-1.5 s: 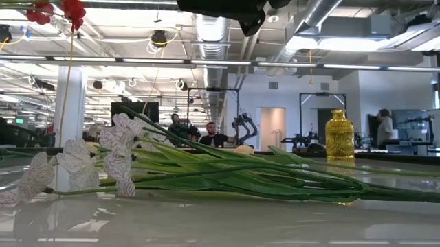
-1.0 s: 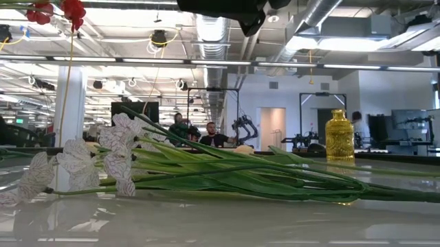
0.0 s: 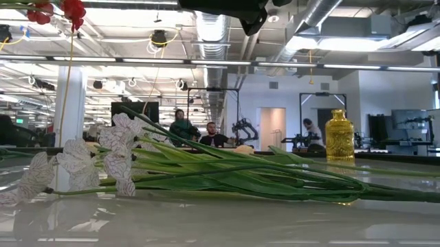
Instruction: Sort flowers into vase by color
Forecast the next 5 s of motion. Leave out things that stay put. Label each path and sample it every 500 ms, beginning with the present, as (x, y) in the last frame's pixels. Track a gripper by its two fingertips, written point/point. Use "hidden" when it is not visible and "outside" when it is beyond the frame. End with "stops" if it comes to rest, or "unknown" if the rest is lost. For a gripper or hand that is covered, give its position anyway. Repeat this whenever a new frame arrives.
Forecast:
red flower bunch: (49, 10) (50, 10) (51, 10) (51, 12) (52, 15) (52, 18) (51, 20) (50, 21) (50, 18) (51, 11) (51, 10)

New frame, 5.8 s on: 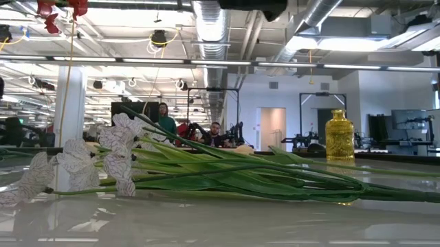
white flower bunch with green stems: (196, 168) (196, 168) (196, 168) (196, 168) (196, 168) (196, 168) (196, 168) (196, 168) (194, 170) (228, 111) (263, 52)
robot's left gripper: outside outside outside outside (152, 17)/(150, 13) (148, 41)/(146, 38) (144, 71)/(143, 68) (142, 80)/(141, 78) (142, 81)/(141, 80) (142, 82)/(141, 80) (141, 86)/(140, 85)
robot's right gripper: outside/(222, 5) (244, 45)/(240, 48) (233, 35)/(228, 39) (233, 28)/(231, 38) outside outside (252, 53)/(251, 67) (271, 120)/(268, 137) (315, 184)/(295, 190) (314, 184)/(313, 184) (273, 29)/(273, 30)

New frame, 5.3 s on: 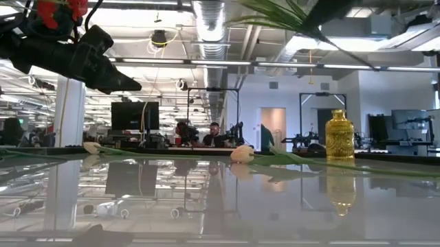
white flower bunch with green stems: (283, 17) (302, 26) (321, 35) (329, 47) (324, 63) (325, 74) (328, 86) stops
robot's left gripper: (141, 87)/(140, 86) (142, 85)/(142, 84) (145, 75)/(145, 74) (145, 76)/(145, 75) stops
robot's right gripper: (303, 29)/(303, 29) (329, 40)/(329, 40) (336, 55)/(337, 55) (330, 66)/(330, 66) (328, 79)/(329, 80) (327, 85)/(329, 85) (336, 86)/(344, 86) (340, 81)/(347, 86) (388, 68)/(386, 81) (255, 91)/(234, 101) (110, 108)/(110, 95)

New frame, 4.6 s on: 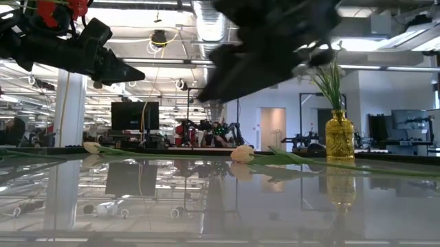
white flower bunch with green stems: (7, 153) (7, 153) (7, 153) (7, 153) (7, 153) (7, 153) (7, 153) (7, 153) (30, 152) (132, 128) (189, 64)
robot's left gripper: (145, 77)/(144, 76) (143, 83)/(143, 82) (124, 55)/(125, 52) (88, 72)/(76, 69) (91, 68)/(86, 67) (76, 100)/(71, 99) (68, 129)/(39, 127) (52, 155)/(20, 155) (34, 161)/(33, 161) (103, 123)/(103, 123) (142, 61)/(142, 61)
robot's right gripper: (215, 98)/(197, 99) (102, 119)/(101, 104) (165, 106)/(151, 100) (275, 91)/(242, 99) (308, 93)/(270, 106) (307, 94)/(269, 105) (289, 97)/(259, 107) (290, 98)/(259, 107) (292, 97)/(260, 107) (297, 100)/(265, 109) (294, 84)/(272, 94)

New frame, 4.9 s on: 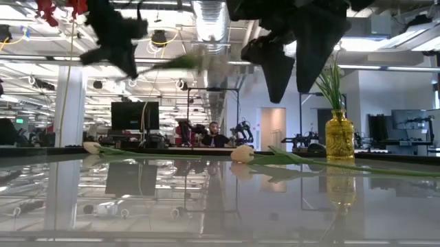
white flower bunch with green stems: (189, 64) hidden hidden (184, 3) (177, 2) (182, 2) (185, 3) (233, 4) (292, 5) (337, 10) (361, 25)
robot's left gripper: (136, 76)/(136, 76) (152, 0)/(152, 0) outside outside outside outside outside (174, 11)/(169, 7) (163, 31)/(159, 27) (163, 44)/(162, 41) (162, 44)/(161, 42)
robot's right gripper: (302, 92)/(276, 101) (204, 29)/(199, 34) outside outside outside outside outside outside outside (331, 31)/(331, 31) (360, 57)/(361, 58)

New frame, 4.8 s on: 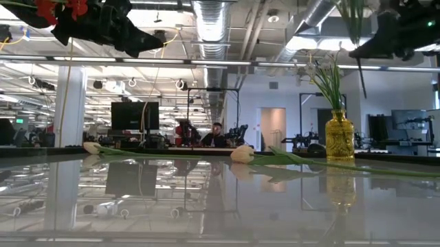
white flower bunch with green stems: (353, 22) (372, 29) (363, 36) (353, 43) (349, 43) (345, 45) (335, 57) (330, 65) (328, 71) (327, 75) (326, 79)
robot's right gripper: (350, 54)/(351, 54) (361, 64)/(362, 64) (350, 64)/(351, 65) (340, 73)/(341, 73) (335, 73)/(336, 74) (332, 74)/(333, 75) (328, 88)/(329, 89) (326, 94)/(330, 95) (328, 97)/(335, 98) (338, 87)/(344, 87) (329, 39)/(335, 41)

